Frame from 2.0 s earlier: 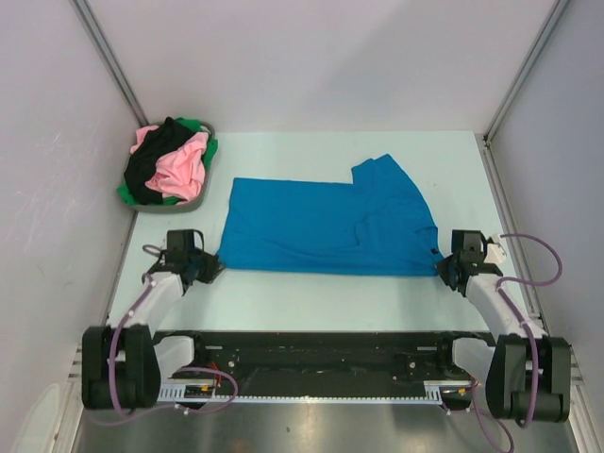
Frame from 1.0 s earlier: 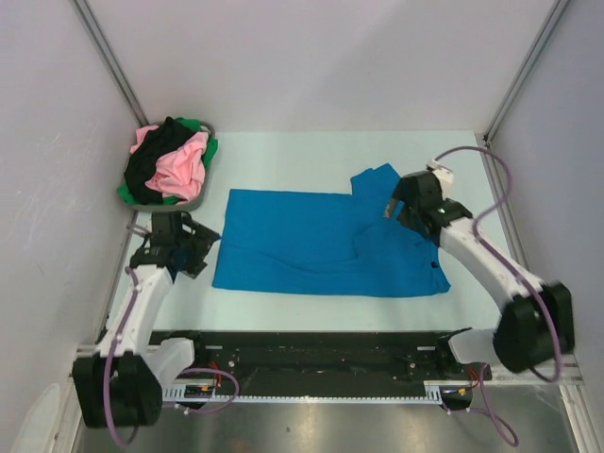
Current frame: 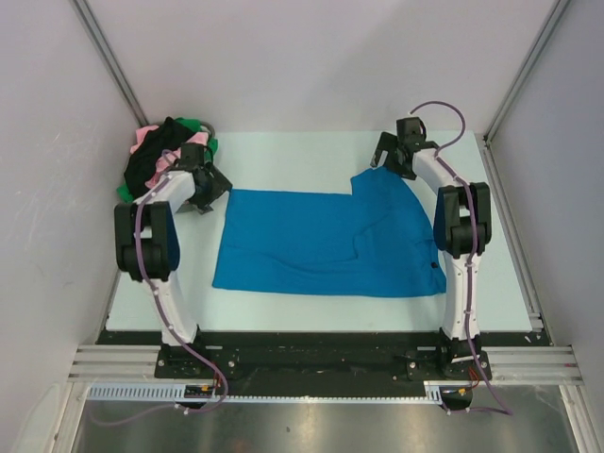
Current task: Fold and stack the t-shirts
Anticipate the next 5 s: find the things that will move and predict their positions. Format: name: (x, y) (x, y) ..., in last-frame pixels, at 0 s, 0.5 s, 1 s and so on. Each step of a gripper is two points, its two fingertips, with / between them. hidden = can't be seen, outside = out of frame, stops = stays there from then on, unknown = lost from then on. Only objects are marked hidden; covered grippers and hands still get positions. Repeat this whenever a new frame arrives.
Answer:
blue t-shirt: (337, 241) (337, 241) (337, 241) (337, 241) (337, 241) (337, 241) (337, 241) (337, 241) (335, 241) (332, 252) (331, 261)
robot's left gripper: (212, 208)/(229, 192) (223, 202)/(240, 193) (228, 196)/(234, 193) (236, 191)/(240, 189) (238, 190)/(238, 190) (237, 190)/(237, 190) (236, 190)/(236, 190) (235, 190)/(235, 190) (227, 193)/(227, 193) (225, 223)/(225, 223) (220, 249)/(220, 249)
robot's right gripper: (376, 166)/(401, 175) (371, 163)/(396, 172) (370, 167)/(395, 175) (371, 168)/(396, 176) (376, 166)/(400, 174) (382, 165)/(404, 171) (384, 166)/(397, 169) (388, 168)/(388, 168) (403, 160)/(403, 160) (417, 202)/(417, 202) (425, 258)/(425, 258)

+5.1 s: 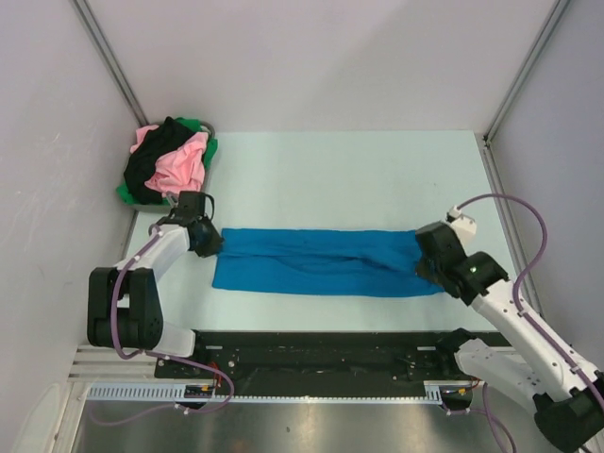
robot's left gripper: (218, 251)/(220, 249) (206, 248)/(231, 230) (222, 238)/(246, 222) (231, 243)/(253, 228) (231, 243)/(253, 228) (230, 243)/(251, 227) (227, 240)/(248, 224) (226, 245)/(248, 228) (224, 245)/(247, 228) (225, 249)/(247, 232) (223, 252)/(246, 234)
robot's right gripper: (419, 266)/(425, 268) (417, 250)/(449, 269) (431, 230)/(438, 238) (417, 221)/(426, 230) (420, 228)/(429, 235) (442, 234)/(451, 241) (437, 215)/(446, 223) (422, 229)/(431, 236) (369, 233)/(398, 240) (362, 255)/(392, 259) (349, 263)/(379, 264)

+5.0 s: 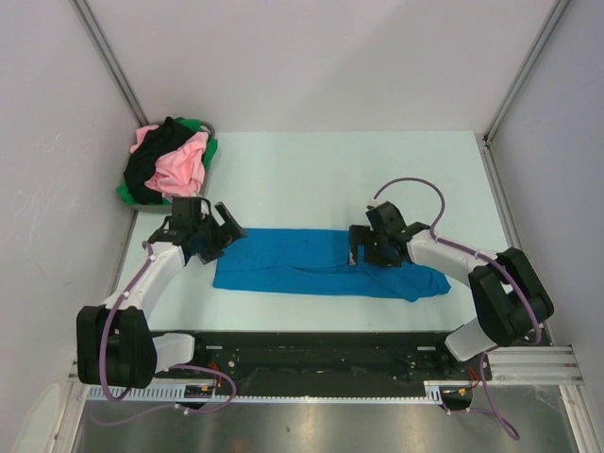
robot's right gripper: (349, 263)/(378, 264) (340, 290)/(371, 284) (371, 254)/(403, 260) (356, 259)/(387, 262) (339, 287)/(369, 281) (348, 280)/(380, 276) (422, 247)/(451, 266) (422, 274)/(448, 295) (421, 241)/(443, 262) (415, 228)/(432, 245) (421, 224)/(421, 224)

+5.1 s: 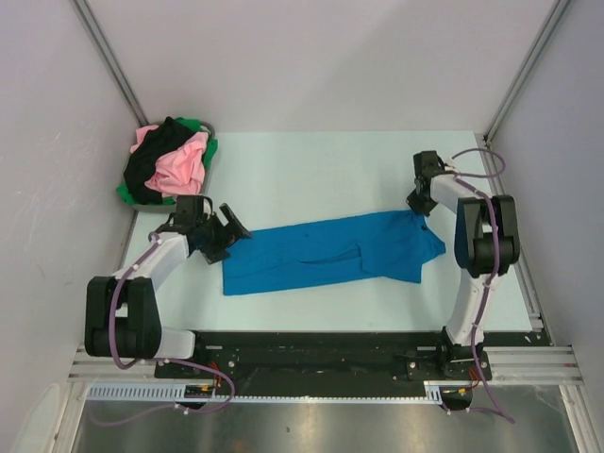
blue t-shirt: (335, 251) (324, 234) (321, 232) (321, 231) (321, 231) (321, 231) (321, 231) (321, 231) (329, 237) (341, 242) (353, 246)
robot's left gripper: (230, 254)/(251, 236) (231, 249)/(251, 231) (230, 246)/(251, 228) (224, 254)/(248, 237) (220, 259)/(244, 241) (214, 258)/(236, 239) (214, 258)/(236, 239) (212, 258)/(234, 239) (216, 264)/(239, 246) (248, 268)/(272, 255) (293, 239)/(320, 230)
robot's right gripper: (417, 211)/(417, 211) (359, 152)/(373, 163) (379, 126)/(406, 139) (343, 211)/(371, 220) (283, 304)/(311, 309) (248, 293)/(270, 304) (256, 298)/(263, 302) (263, 298)/(263, 298) (303, 314)/(303, 314) (370, 336)/(370, 336) (369, 331)/(401, 341)

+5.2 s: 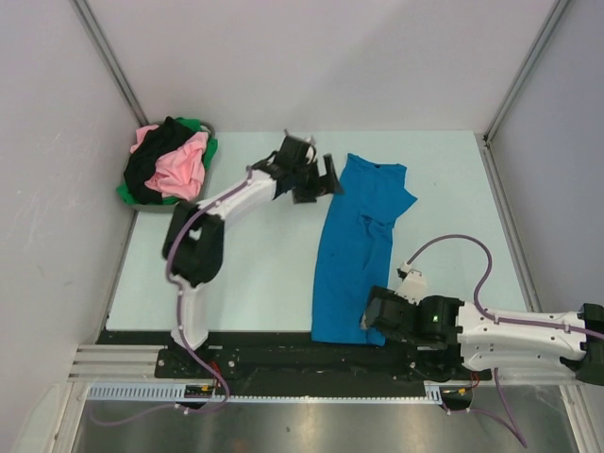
blue t-shirt: (358, 247) (358, 247) (358, 247) (357, 247) (342, 228) (337, 223) stops
robot's left gripper: (317, 202)/(343, 194) (333, 195)/(356, 188) (340, 195)/(347, 192) (342, 193)/(342, 193) (317, 177)/(317, 177) (298, 186)/(313, 168) (283, 265)/(306, 252) (293, 290)/(313, 281) (309, 297)/(318, 292) (310, 299)/(323, 292) (312, 305)/(326, 299)
robot's right gripper: (362, 320)/(394, 329) (364, 305)/(396, 314) (370, 306)/(402, 316) (372, 310)/(404, 320) (370, 311)/(403, 320) (369, 301)/(402, 310) (368, 288)/(397, 297) (354, 287)/(373, 299) (363, 297)/(378, 309) (360, 295)/(370, 303) (371, 305)/(371, 305)

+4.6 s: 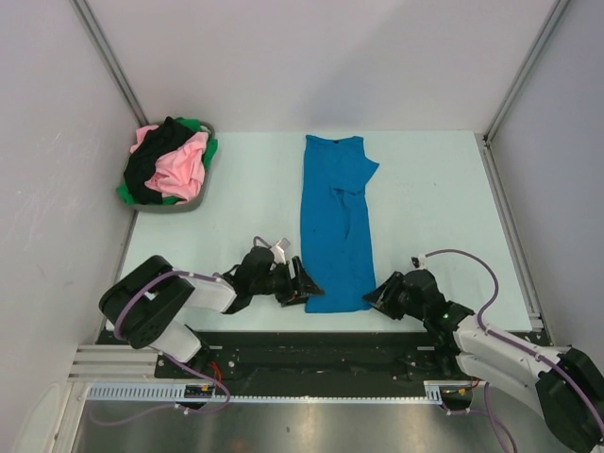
blue t-shirt: (337, 224) (338, 225) (338, 225) (338, 221) (338, 206) (338, 197) stops
robot's left gripper: (309, 300)/(323, 293) (314, 310)/(328, 303) (321, 313)/(321, 313) (318, 305)/(318, 305) (319, 255)/(319, 255) (321, 219)/(321, 219) (301, 193)/(319, 176) (285, 234)/(305, 218) (289, 253)/(309, 240) (304, 247)/(310, 243) (311, 245)/(311, 245)
robot's right gripper: (364, 299)/(369, 303) (371, 305)/(371, 305) (371, 305)/(371, 305) (376, 299)/(376, 299) (374, 256)/(374, 256) (366, 214)/(366, 214) (360, 189)/(370, 200) (363, 176)/(385, 192) (368, 238)/(393, 250) (373, 244)/(398, 257) (360, 229)/(381, 242)

